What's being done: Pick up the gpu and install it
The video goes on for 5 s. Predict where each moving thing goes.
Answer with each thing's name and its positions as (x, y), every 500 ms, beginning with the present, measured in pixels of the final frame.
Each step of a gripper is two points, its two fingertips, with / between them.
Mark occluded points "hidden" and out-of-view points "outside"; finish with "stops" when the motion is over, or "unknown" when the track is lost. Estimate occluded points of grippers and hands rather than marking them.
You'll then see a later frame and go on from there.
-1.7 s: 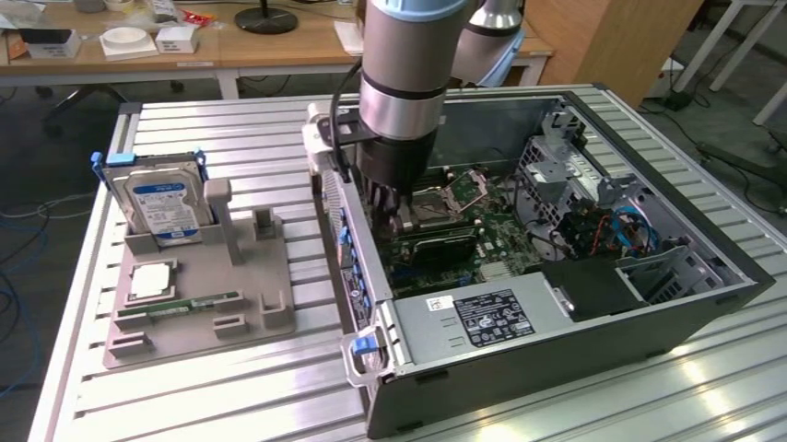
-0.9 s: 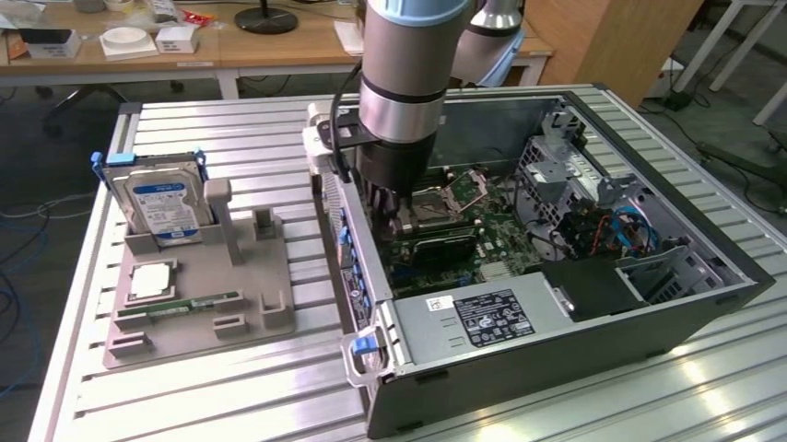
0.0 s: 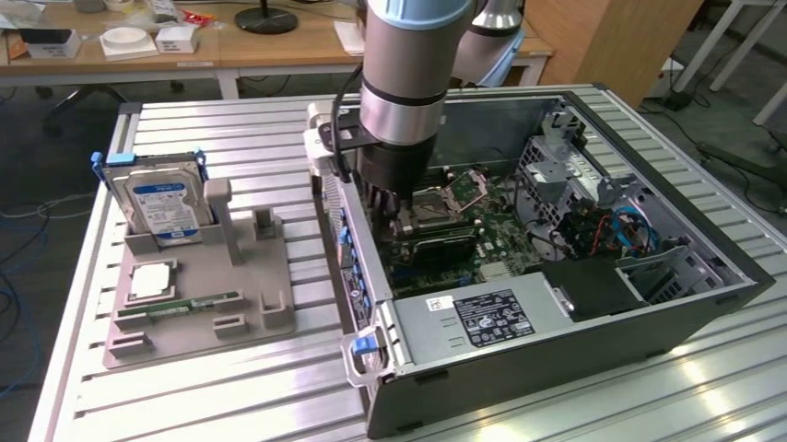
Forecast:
gripper: (380, 246)/(380, 246) (381, 243)/(381, 243) (381, 239)/(381, 239) (382, 236)/(382, 236) (382, 232)/(382, 232) (382, 228)/(382, 228) (381, 223)/(381, 223) (381, 223)/(381, 223) (376, 223)/(376, 223) stops

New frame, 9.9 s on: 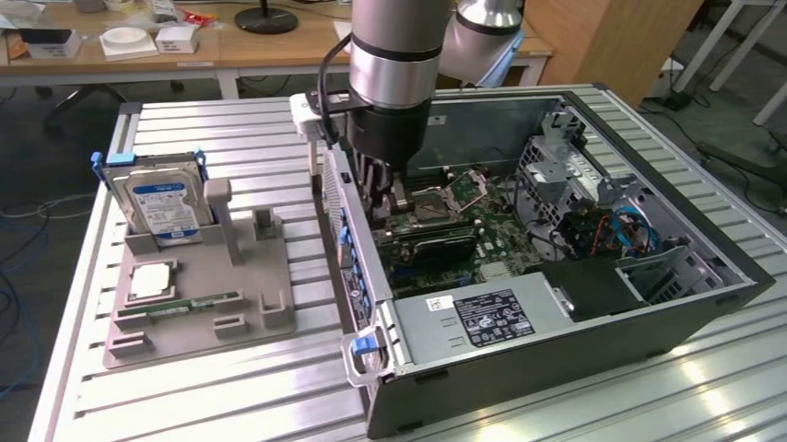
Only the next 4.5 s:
gripper: (374, 229)/(374, 229) (373, 229)/(373, 229) (372, 229)/(372, 230) (372, 229)/(372, 229) (371, 228)/(371, 229) (371, 229)/(371, 229) (377, 228)/(377, 228) (385, 227)/(385, 227) (393, 226)/(393, 226) (393, 226)/(393, 226)

